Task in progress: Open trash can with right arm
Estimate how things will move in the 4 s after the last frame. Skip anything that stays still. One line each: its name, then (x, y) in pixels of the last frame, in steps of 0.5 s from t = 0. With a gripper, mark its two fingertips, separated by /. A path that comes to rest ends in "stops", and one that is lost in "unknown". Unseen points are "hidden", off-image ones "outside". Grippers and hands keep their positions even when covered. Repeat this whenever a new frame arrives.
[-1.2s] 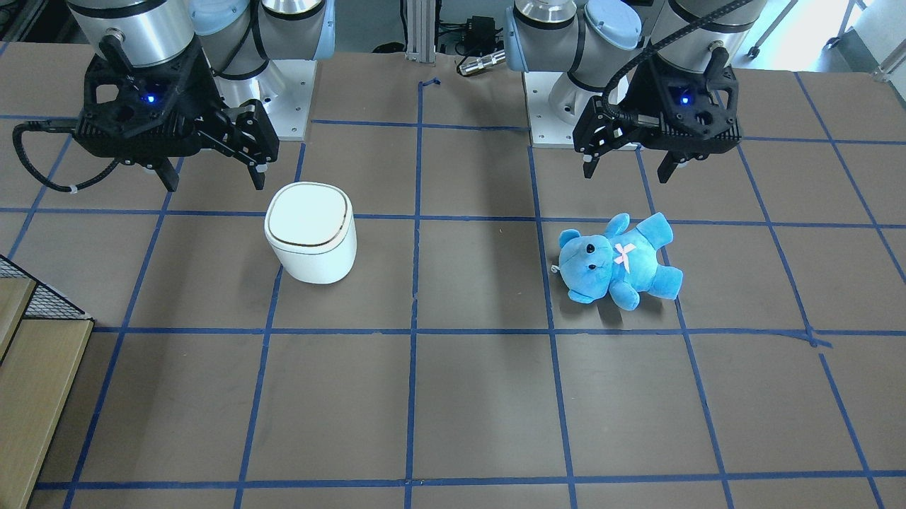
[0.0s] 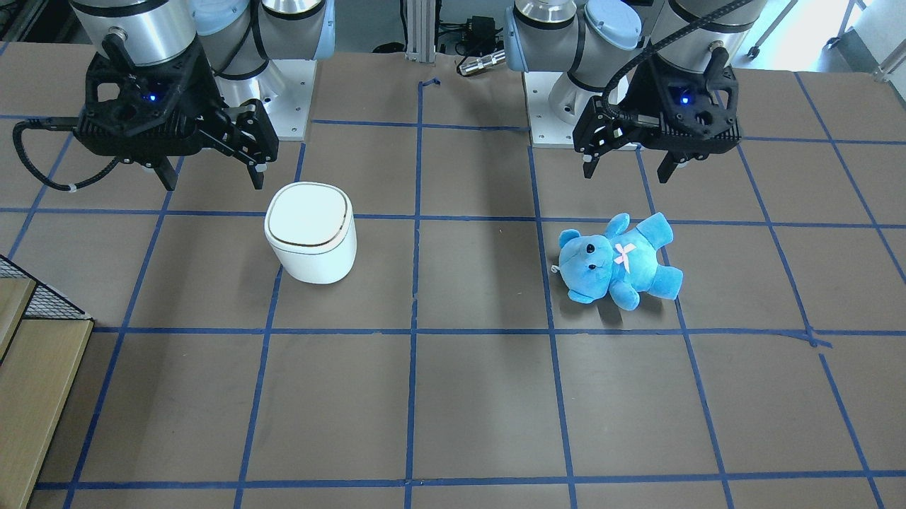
white trash can lid: (307, 213) (307, 213) (307, 213) (307, 213) (315, 208) (324, 202) (322, 197) stops
robot's right gripper: (256, 184)/(176, 184) (261, 188)/(186, 188) (303, 194)/(293, 194) (302, 201)/(302, 201) (302, 209)/(302, 209) (301, 205)/(276, 205) (290, 198)/(214, 199) (271, 195)/(193, 201) (269, 185)/(192, 188)

